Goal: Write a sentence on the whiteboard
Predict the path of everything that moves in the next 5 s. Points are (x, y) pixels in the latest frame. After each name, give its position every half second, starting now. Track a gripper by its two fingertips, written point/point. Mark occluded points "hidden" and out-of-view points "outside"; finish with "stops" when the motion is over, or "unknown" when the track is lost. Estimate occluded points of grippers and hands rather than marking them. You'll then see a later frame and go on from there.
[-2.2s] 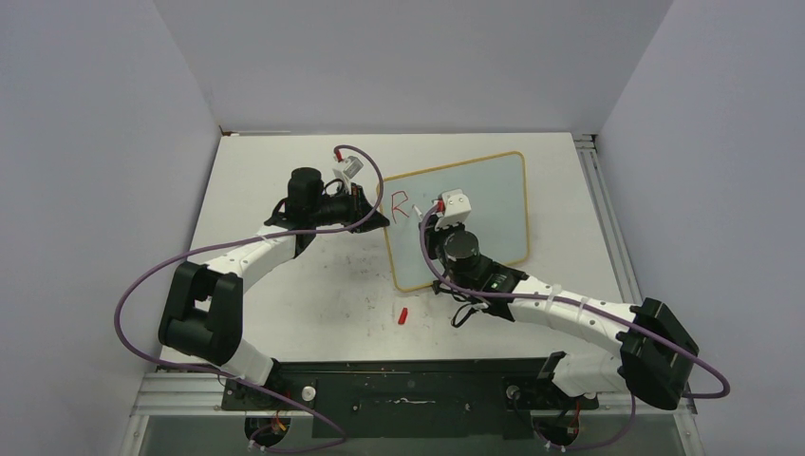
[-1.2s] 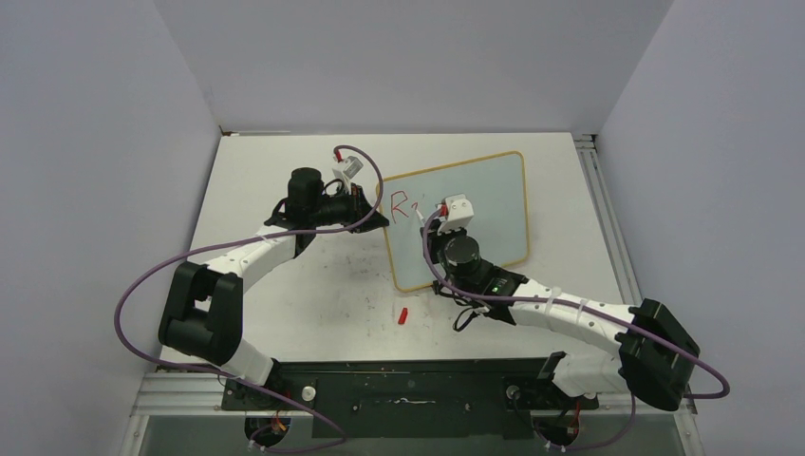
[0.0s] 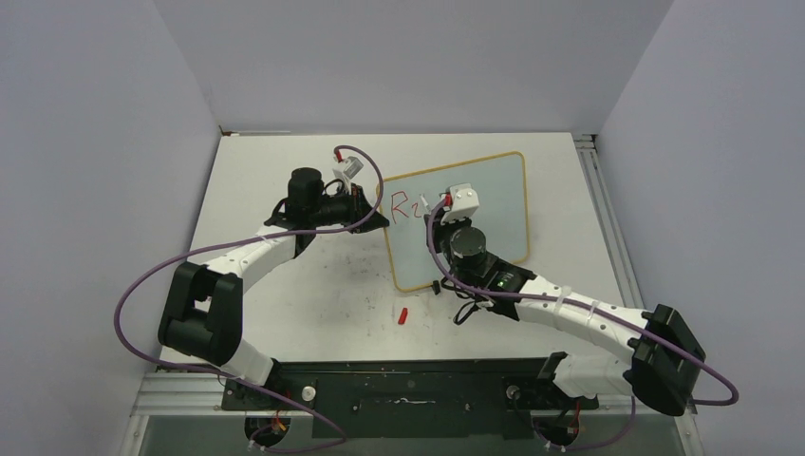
white marker with red tip: (431, 213) (428, 212) (432, 208) (437, 206) (440, 213) (437, 215) (437, 215) (433, 224) (439, 227) stops
robot's right gripper: (428, 215)/(434, 214) (425, 215)/(430, 213) (425, 214)/(430, 213) (434, 209)/(440, 207) (437, 215)/(443, 213) (435, 218)/(441, 216) (433, 219)/(439, 217) (431, 227)/(437, 226) (438, 230)/(444, 229) (435, 238)/(440, 237) (435, 237)/(440, 235)

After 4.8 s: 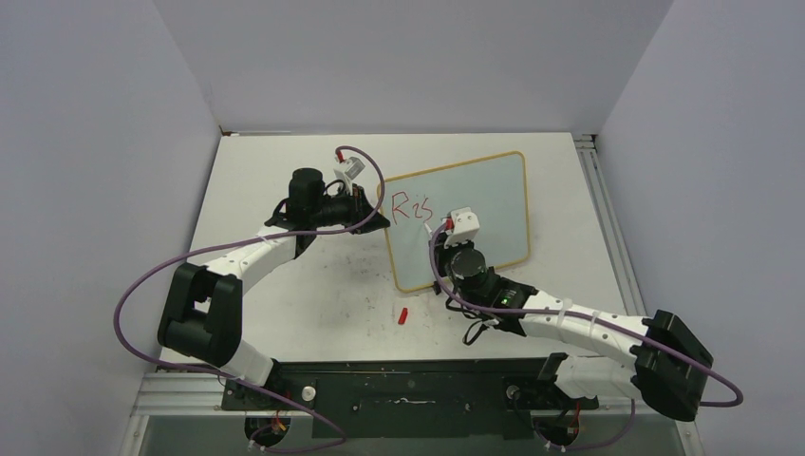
white marker with red tip: (434, 238) (450, 223) (445, 224) (446, 223) (451, 222) (450, 213) (448, 214) (447, 224) (448, 229) (453, 228) (460, 226)
robot's right gripper: (432, 241)/(438, 240) (448, 226)/(453, 225) (444, 228)/(450, 226) (445, 226)/(450, 225) (449, 224)/(455, 223) (449, 215)/(455, 214) (445, 216)/(450, 215) (444, 228)/(450, 227) (446, 235)/(451, 233) (452, 234)/(457, 233) (458, 232)/(463, 231)

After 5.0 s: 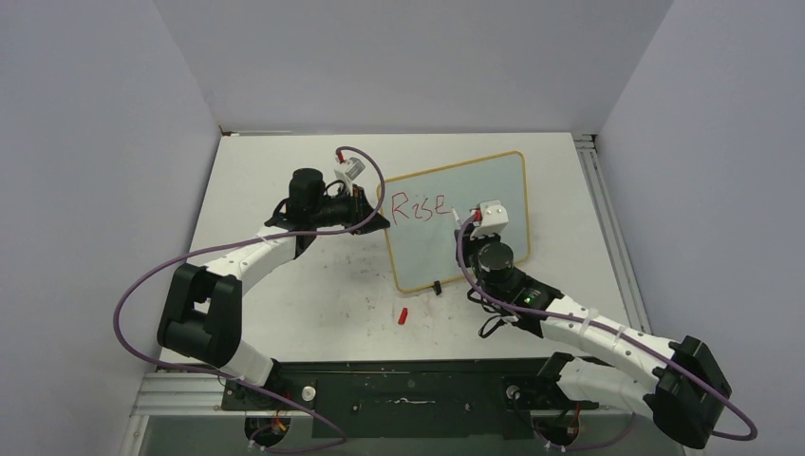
white marker with red tip: (460, 225) (464, 223) (464, 223) (464, 223) (465, 224) (468, 227) (478, 223) (478, 217) stops
robot's right gripper: (459, 230)/(464, 229) (463, 227)/(469, 226) (463, 227)/(469, 226) (463, 227)/(469, 226) (465, 230)/(471, 229) (466, 231)/(471, 230) (477, 227)/(483, 226) (476, 220)/(481, 220) (475, 215)/(480, 214) (472, 215)/(478, 214) (473, 221)/(478, 220)

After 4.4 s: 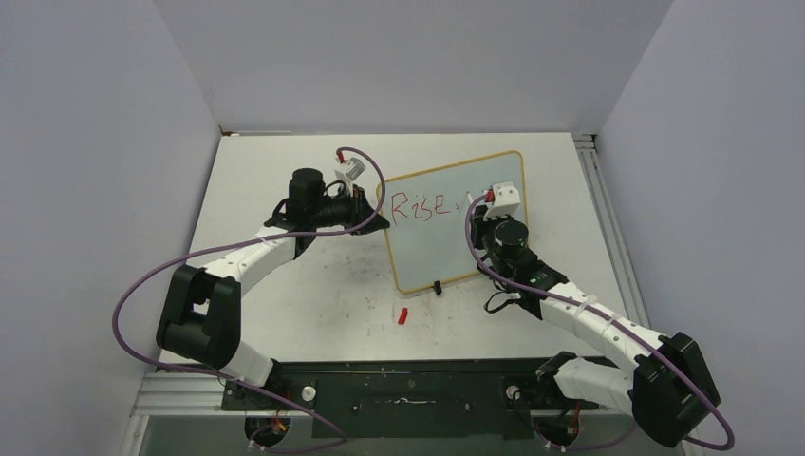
robot's right gripper: (473, 215)/(478, 214) (473, 221)/(478, 220) (477, 224)/(482, 223) (482, 218)/(488, 217) (484, 215)/(490, 214) (485, 210)/(490, 209) (480, 210)/(485, 209) (483, 220)/(489, 219) (485, 215)/(490, 214) stops

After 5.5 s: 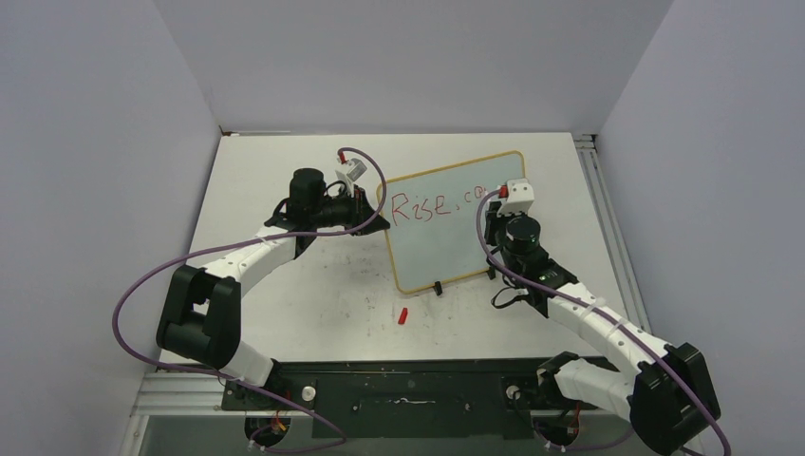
white marker with red tip: (491, 208) (492, 212) (493, 214) (491, 212) (489, 205) (492, 202) (493, 204) (496, 210) (501, 210) stops

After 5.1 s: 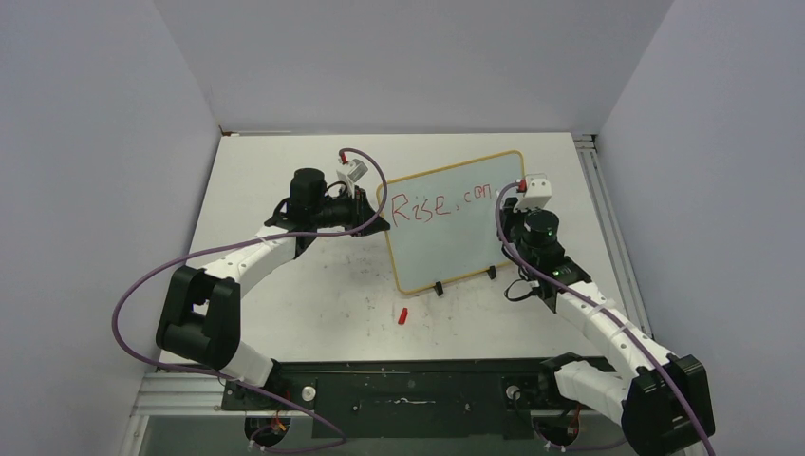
white marker with red tip: (506, 208) (504, 199) (506, 208) (507, 226) (508, 222) (506, 211) (506, 219) (507, 227) (509, 212) (504, 200) (503, 199)
robot's right gripper: (501, 211)/(507, 211) (500, 203)/(506, 203) (501, 212)/(506, 211) (503, 233)/(509, 233) (504, 225)/(509, 225) (501, 215)/(507, 215) (502, 219)/(507, 219) (501, 234)/(506, 234) (504, 212)/(509, 212) (499, 204)/(504, 203) (498, 204)/(503, 204)

